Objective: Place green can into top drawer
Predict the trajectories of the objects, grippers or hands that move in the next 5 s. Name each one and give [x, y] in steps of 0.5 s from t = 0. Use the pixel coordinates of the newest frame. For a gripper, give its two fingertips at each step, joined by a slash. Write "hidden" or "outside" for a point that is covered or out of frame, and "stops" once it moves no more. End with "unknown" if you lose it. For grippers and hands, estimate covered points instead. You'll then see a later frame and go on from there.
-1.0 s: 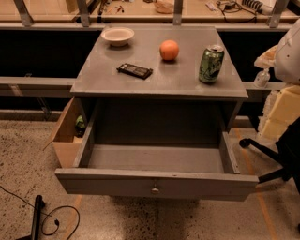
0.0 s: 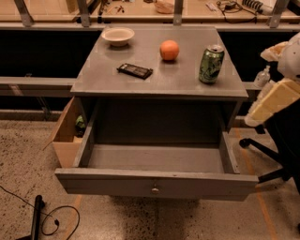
green can: [211, 64] [211, 64] [211, 64] [211, 64] [211, 64] [211, 64] [211, 64] [212, 64] [212, 64] [208, 73] [200, 92]
robot gripper: [248, 122]/[262, 55] [236, 105]/[264, 51] [225, 94]/[261, 47] [221, 91]/[258, 48] [207, 84]/[248, 51] [200, 77]/[240, 52] [199, 72]/[233, 54] [201, 71]/[227, 57] [203, 69]/[220, 60] [200, 79]/[217, 70] [192, 100]/[209, 88]

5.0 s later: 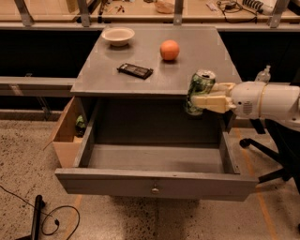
green can: [200, 92] [189, 104] [178, 115] [168, 125] [158, 131] [150, 139] [142, 147] [141, 147] stops
robot gripper: [192, 100]/[209, 88] [183, 112]/[197, 98] [173, 124]/[186, 109] [164, 134]/[175, 118] [155, 141]/[165, 124] [147, 147]/[156, 130] [140, 154]/[147, 136] [141, 157]/[151, 130] [142, 160]/[155, 125] [155, 156]/[170, 117] [168, 143]/[180, 118]

